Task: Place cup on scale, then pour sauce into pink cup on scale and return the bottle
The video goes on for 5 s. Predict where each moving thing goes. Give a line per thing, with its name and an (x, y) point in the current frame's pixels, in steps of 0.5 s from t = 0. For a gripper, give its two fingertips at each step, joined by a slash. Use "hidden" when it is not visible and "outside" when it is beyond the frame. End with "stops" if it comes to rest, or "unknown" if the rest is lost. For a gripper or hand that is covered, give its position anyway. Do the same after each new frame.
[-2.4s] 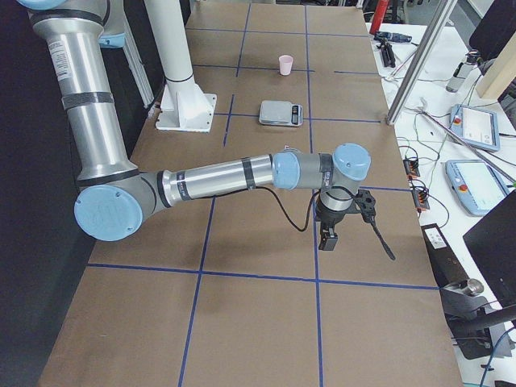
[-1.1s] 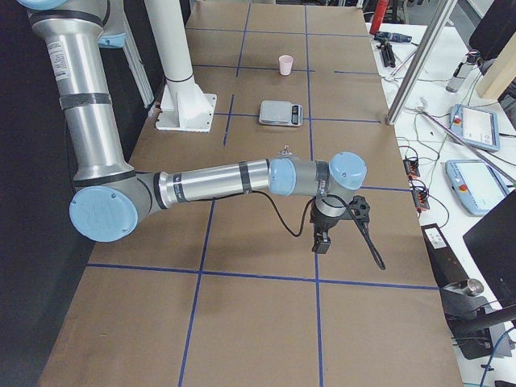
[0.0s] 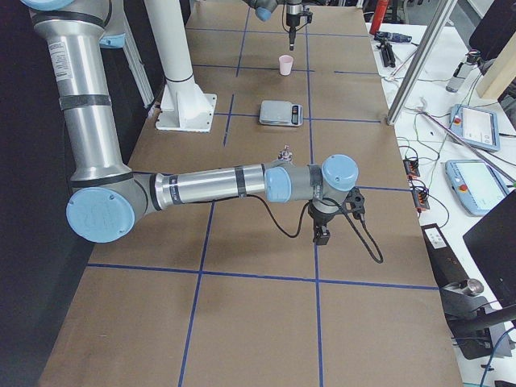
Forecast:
pink cup: (285, 65) (285, 65) (285, 66) (284, 70) (283, 79) (282, 89) (277, 99) (278, 100) stops
robot's left gripper: (292, 45)/(291, 51) (285, 56)/(285, 62) (283, 60)/(282, 65) (286, 64)/(286, 64) (291, 73)/(291, 74) (281, 84)/(281, 85) (276, 94)/(276, 94) (276, 96)/(276, 96) (276, 96)/(277, 98) (279, 92)/(279, 96) (285, 63)/(286, 67)
robot's right gripper: (311, 214)/(316, 240) (310, 213)/(315, 240) (310, 214)/(314, 240) (310, 214)/(315, 240) (311, 211)/(316, 237) (312, 210)/(317, 236) (312, 211)/(317, 236) (312, 211)/(317, 237) (312, 211)/(317, 237) (312, 206)/(318, 232) (314, 189)/(318, 213)

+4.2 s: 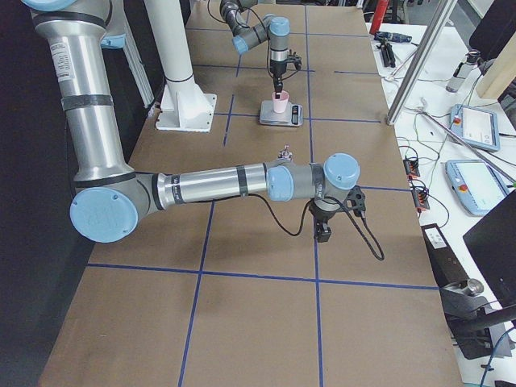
robot's left gripper: (277, 96)/(277, 99) (281, 85)/(282, 90) (288, 55)/(289, 59) (292, 50)/(293, 53) (294, 48)/(295, 52) (297, 44)/(298, 48) stops
robot's right gripper: (312, 211)/(317, 237) (314, 202)/(319, 228) (311, 184)/(314, 208) (283, 166)/(286, 189) (265, 154)/(268, 175) (265, 157)/(267, 176) (269, 155)/(270, 172) (279, 158)/(279, 173) (281, 163)/(281, 178) (282, 165)/(281, 181) (286, 165)/(285, 181)

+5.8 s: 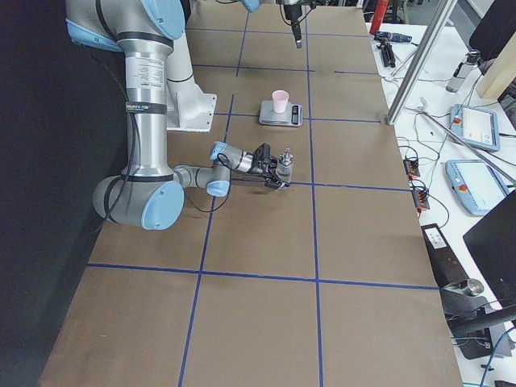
clear glass sauce bottle: (284, 169) (286, 155) (287, 141) (289, 127) (289, 122) (289, 117) (289, 113) (288, 109) (286, 106) stops
robot's right gripper: (290, 172)/(289, 186) (292, 166)/(292, 177) (292, 150)/(294, 159) (295, 131)/(297, 139) (295, 130)/(297, 132) (296, 125)/(299, 121) (294, 125)/(298, 117) (290, 122)/(295, 113) (290, 120)/(295, 111) stops

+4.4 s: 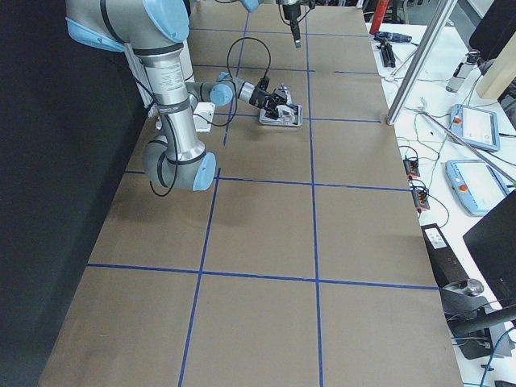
robot's right gripper: (290, 119)/(295, 109) (291, 119)/(296, 108) (292, 119)/(297, 107) (293, 118)/(298, 106) (294, 117)/(299, 105) (295, 116)/(300, 103) (295, 115)/(301, 102) (296, 113)/(301, 100) (296, 112)/(301, 99) (295, 115)/(300, 105) (292, 117)/(296, 111)

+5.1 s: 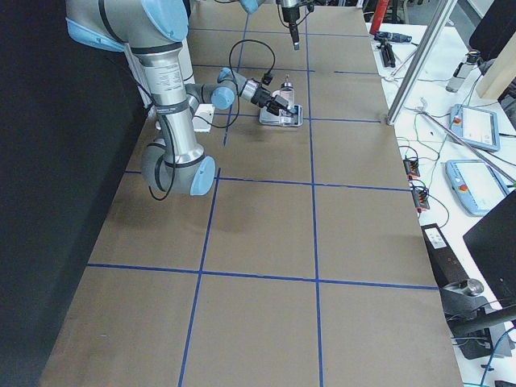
clear glass sauce bottle: (286, 102) (287, 119) (287, 136) (287, 151) (287, 159) (287, 162) stops
robot's right gripper: (291, 118)/(295, 113) (291, 129)/(294, 128) (292, 142)/(292, 148) (292, 155)/(292, 165) (293, 163)/(292, 174) (293, 166)/(292, 177) (293, 167)/(292, 178) (293, 168)/(292, 179) (293, 168)/(292, 179) (292, 168)/(290, 179) (289, 167)/(287, 182)

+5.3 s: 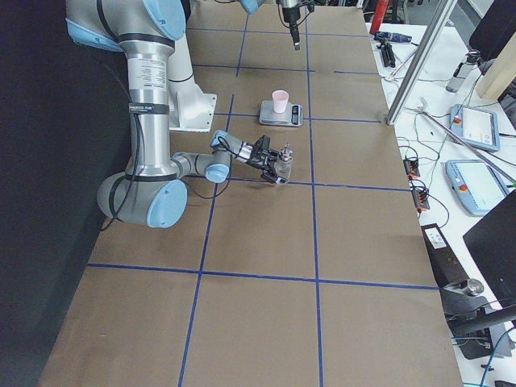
robot's left gripper: (296, 47)/(298, 51) (296, 46)/(298, 50) (296, 46)/(298, 50) (298, 45)/(299, 50) (310, 34)/(309, 40) (326, 21)/(324, 28) (331, 11)/(329, 16) (323, 4)/(322, 9) (312, 3)/(310, 10) (308, 11)/(305, 18) (303, 6)/(302, 13)
robot's right gripper: (288, 165)/(286, 181) (278, 166)/(277, 182) (267, 170)/(267, 187) (260, 185)/(261, 203) (272, 211)/(275, 232) (299, 224)/(302, 248) (321, 220)/(324, 246) (314, 219)/(320, 246) (311, 228)/(317, 255) (305, 235)/(310, 262) (305, 231)/(310, 259)

